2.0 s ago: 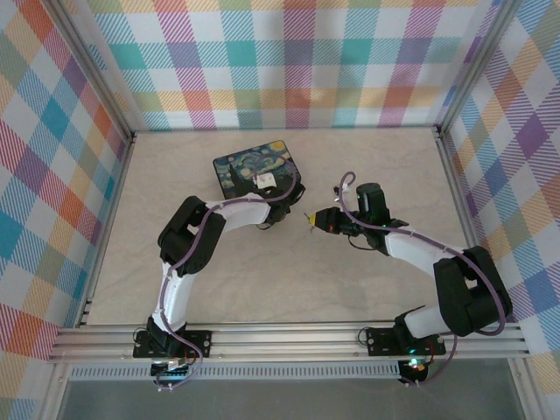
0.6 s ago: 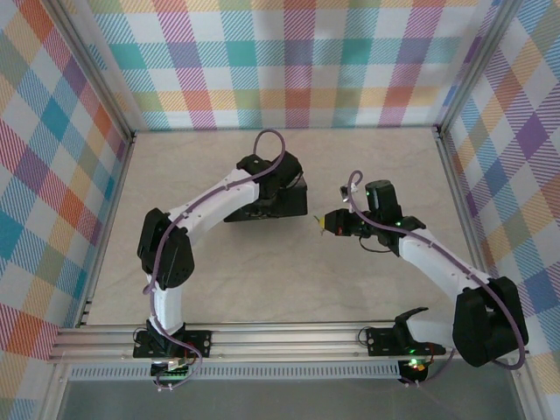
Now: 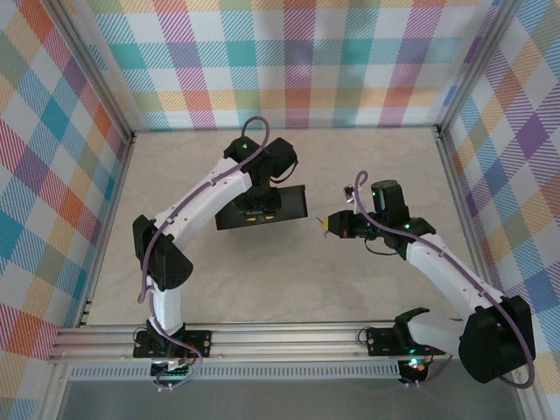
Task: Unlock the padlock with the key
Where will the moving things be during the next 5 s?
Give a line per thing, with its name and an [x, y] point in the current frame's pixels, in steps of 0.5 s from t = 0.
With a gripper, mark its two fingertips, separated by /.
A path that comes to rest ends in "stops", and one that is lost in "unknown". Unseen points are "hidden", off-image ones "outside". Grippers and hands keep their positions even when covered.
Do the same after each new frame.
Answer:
black tin box with painted lid: [261, 205] [267, 218] [265, 213] [267, 209] [268, 209] [268, 210] [268, 210] [274, 216] [278, 220] stops
small black padlock: hidden [266, 224] [262, 209] [268, 200] [269, 199] [269, 199] [269, 200] [276, 206] [281, 210] stops
small silver keys on a ring: [323, 226] [324, 226] [324, 227] [323, 227] [319, 229] [314, 230] [309, 231] [308, 230] [307, 231] [305, 235] [296, 234]
robot's left gripper: [256, 217]/[265, 217] [262, 226]/[271, 225] [255, 215]/[270, 211] [264, 206]/[280, 200] [232, 181]/[251, 176] [229, 176]/[247, 173] [242, 186]/[258, 180] [256, 198]/[272, 192] [252, 175]/[269, 176] [257, 182]/[270, 178] [266, 204]/[281, 200]
robot's right gripper: [325, 223]/[325, 223] [325, 223]/[325, 223] [324, 224]/[325, 224] [323, 226]/[324, 226] [317, 231]/[317, 231] [309, 230]/[310, 230] [309, 229]/[309, 229] [308, 228]/[309, 228] [309, 229]/[309, 229] [308, 234]/[308, 235] [296, 232]/[296, 232]

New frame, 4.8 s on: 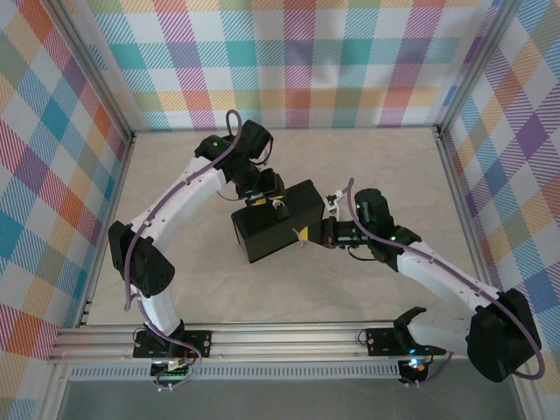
small silver keys on a ring: [299, 236] [293, 231] [292, 228] [292, 229] [290, 234] [290, 233] [290, 231] [292, 229] stops
robot's left gripper: [265, 200]/[279, 195] [268, 207]/[284, 201] [271, 208]/[286, 201] [271, 211]/[285, 204] [271, 211]/[286, 203] [270, 208]/[281, 203] [274, 213]/[282, 210] stops
robot's right gripper: [301, 235]/[301, 235] [294, 227]/[294, 227] [292, 224]/[293, 224] [294, 225]/[294, 226] [290, 231]/[291, 231] [290, 230]/[290, 230] [290, 228]/[291, 228] [293, 226]/[293, 226] [295, 224]/[295, 225] stops

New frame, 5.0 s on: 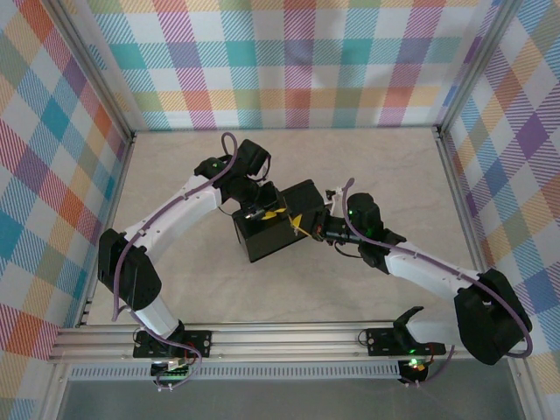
robot's left gripper: [276, 214]/[283, 210] [276, 214]/[282, 211] [275, 215]/[282, 212] [268, 200]/[279, 197] [275, 187]/[282, 201] [289, 192]/[283, 209] [287, 199]/[280, 214] [288, 206]/[280, 220] stops
robot's right gripper: [295, 222]/[295, 222] [294, 221]/[294, 222] [295, 218]/[295, 219] [295, 221]/[296, 221] [303, 221]/[304, 222] [305, 226]/[305, 226] [305, 222]/[305, 223] [303, 221]/[304, 221] [302, 221]/[302, 221] stops

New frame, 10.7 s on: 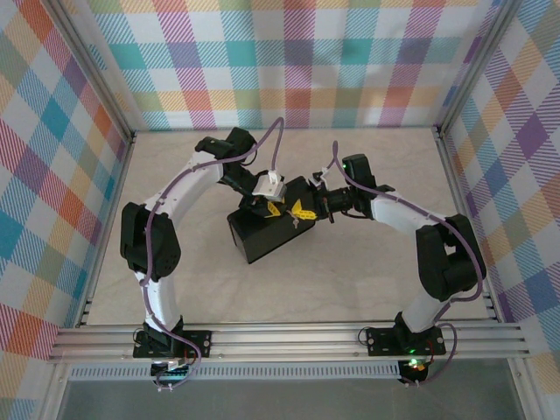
robot's left gripper: [284, 205]/[280, 214] [282, 204]/[278, 212] [282, 205]/[279, 213] [282, 205]/[278, 213] [281, 205]/[277, 213] [279, 202]/[276, 210] [282, 202]/[278, 211] [284, 198]/[279, 210] [288, 180]/[288, 188] [296, 183]/[298, 185] [293, 191]/[296, 193]
robot's right gripper: [292, 212]/[292, 212] [290, 211]/[290, 211] [292, 212]/[292, 213] [290, 211]/[290, 211] [288, 211]/[288, 211] [284, 211]/[284, 211] [288, 211]/[288, 211] [291, 215]/[291, 216] [298, 208]/[299, 209] [300, 206]/[301, 206] [302, 205]/[302, 205]

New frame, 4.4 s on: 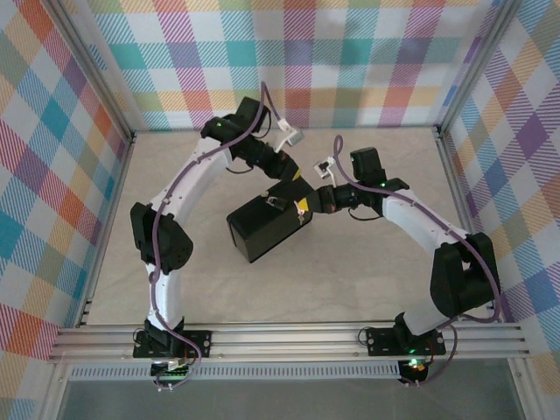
small silver keys on a ring: [299, 213] [301, 213] [301, 212] [300, 211] [300, 210] [300, 206] [299, 203] [298, 200] stops
robot's left gripper: [298, 174]/[300, 175] [292, 191]/[295, 192] [295, 195]/[299, 199] [292, 198]/[297, 201] [296, 201]/[297, 201] [298, 201]/[298, 201] [293, 192]/[293, 192] [292, 190]/[292, 190] [293, 187]/[293, 187] stops
robot's right gripper: [299, 206]/[300, 206] [302, 205]/[302, 205] [301, 206]/[301, 206] [301, 206]/[301, 206] [300, 203]/[300, 203] [301, 203]/[301, 203] [305, 198]/[306, 196] [304, 195]/[305, 195] [299, 195]/[300, 194] stops

